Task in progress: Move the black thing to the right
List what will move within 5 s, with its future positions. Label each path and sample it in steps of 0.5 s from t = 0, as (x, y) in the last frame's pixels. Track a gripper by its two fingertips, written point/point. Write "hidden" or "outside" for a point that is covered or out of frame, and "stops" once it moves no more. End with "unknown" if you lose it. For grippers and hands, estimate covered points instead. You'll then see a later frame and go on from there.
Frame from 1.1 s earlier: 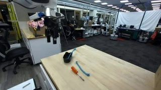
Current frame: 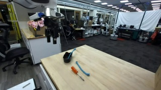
black plastic container: (67, 58) (67, 58) (67, 58) (67, 58) (67, 58) (67, 58) (67, 58) (67, 58) (72, 57) (78, 56) (85, 55)
blue rope piece: (71, 53) (71, 53) (71, 53) (71, 53) (71, 53) (71, 53) (71, 53) (71, 53) (77, 52) (84, 51) (92, 49)
robot gripper: (49, 42)/(55, 44) (51, 44)/(58, 44) (54, 45)/(62, 45) (54, 47)/(63, 47) (52, 49)/(61, 49) (56, 54)/(65, 54) (58, 57)/(67, 56) (60, 59)/(68, 57) (65, 59)/(71, 57) (72, 58)/(76, 57) (78, 57)/(80, 56)

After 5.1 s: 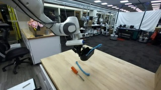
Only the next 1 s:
black plastic container: (87, 54) (93, 69) (99, 83)
blue rope piece: (94, 49) (101, 65) (109, 82)
robot gripper: (80, 57)/(81, 56) (84, 69)/(86, 68) (89, 81)/(91, 80)

